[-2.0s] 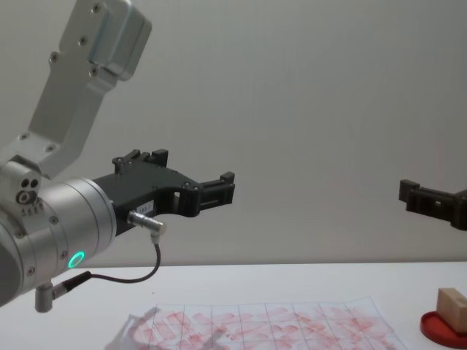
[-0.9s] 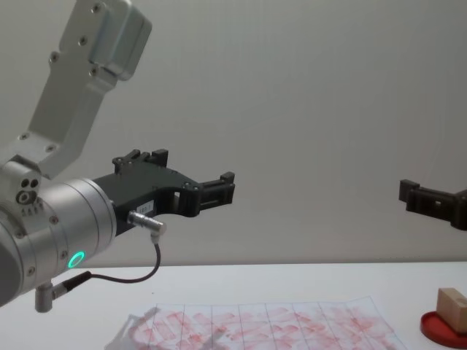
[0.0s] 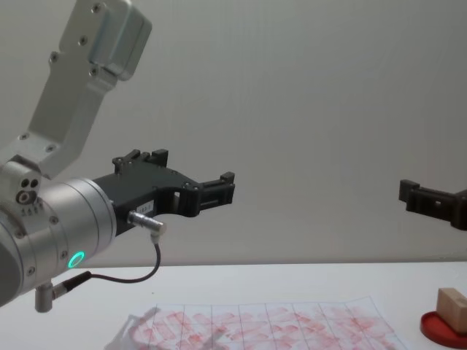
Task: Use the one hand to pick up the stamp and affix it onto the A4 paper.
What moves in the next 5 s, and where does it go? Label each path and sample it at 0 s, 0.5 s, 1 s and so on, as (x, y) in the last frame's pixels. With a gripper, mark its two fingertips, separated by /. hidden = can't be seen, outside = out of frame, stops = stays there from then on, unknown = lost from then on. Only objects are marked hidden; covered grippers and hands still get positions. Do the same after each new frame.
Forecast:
robot's right gripper: (405, 182)/outside (405, 182)/outside (405, 182)/outside (405, 182)/outside (405, 182)/outside (408, 188)/outside (441, 217)/outside outside (458, 254)/outside (425, 273)/outside (394, 282)/(451, 282)

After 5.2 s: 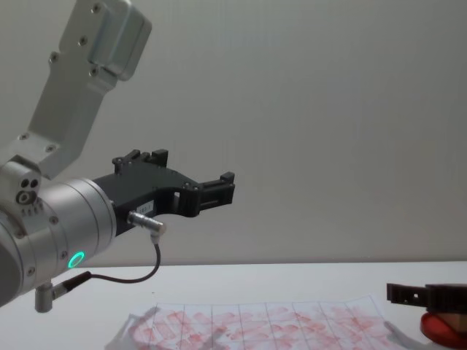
wooden stamp: (454, 310) (454, 310) (452, 308) (448, 305) (444, 302) (419, 256) (373, 258) (323, 274) (283, 294) (285, 330) (291, 338)
red round ink pad: (447, 330) (447, 330) (446, 330) (445, 331) (444, 332) (444, 332) (444, 332) (444, 332) (444, 332) (444, 332) (445, 343)
robot's right gripper: (390, 283)/(446, 282) (395, 284)/(452, 283) (402, 284)/(448, 284) (417, 284)/(437, 284) (420, 279)/(434, 278) (397, 226)/(409, 223) (343, 196)/(353, 194) (283, 219)/(292, 218) (258, 264)/(267, 262) (259, 300)/(268, 297) (265, 322)/(273, 318)

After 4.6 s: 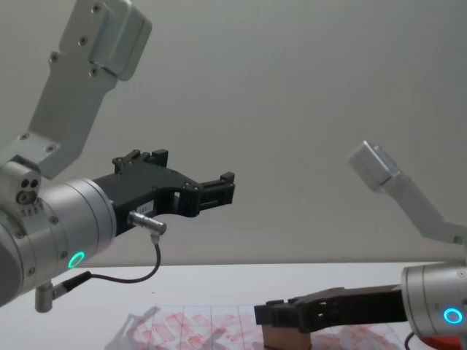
wooden stamp: (286, 332) (292, 340) (304, 335) (311, 291) (339, 263) (401, 266) (431, 274) (455, 283) (452, 294) (449, 304) (447, 313)
red round ink pad: (444, 335) (446, 345) (448, 338) (449, 333) stops
gridded paper with red marks: (267, 329) (271, 333) (281, 330) (288, 326) stops
robot's right gripper: (259, 305)/(268, 301) (266, 326)/(275, 321) (276, 315)/(285, 309) (284, 270)/(293, 263) (311, 235)/(321, 229) (376, 236)/(388, 231) (434, 241)/(446, 237) (435, 256)/(447, 252) (420, 272)/(432, 268) (413, 280)/(429, 275) (400, 285)/(438, 275)

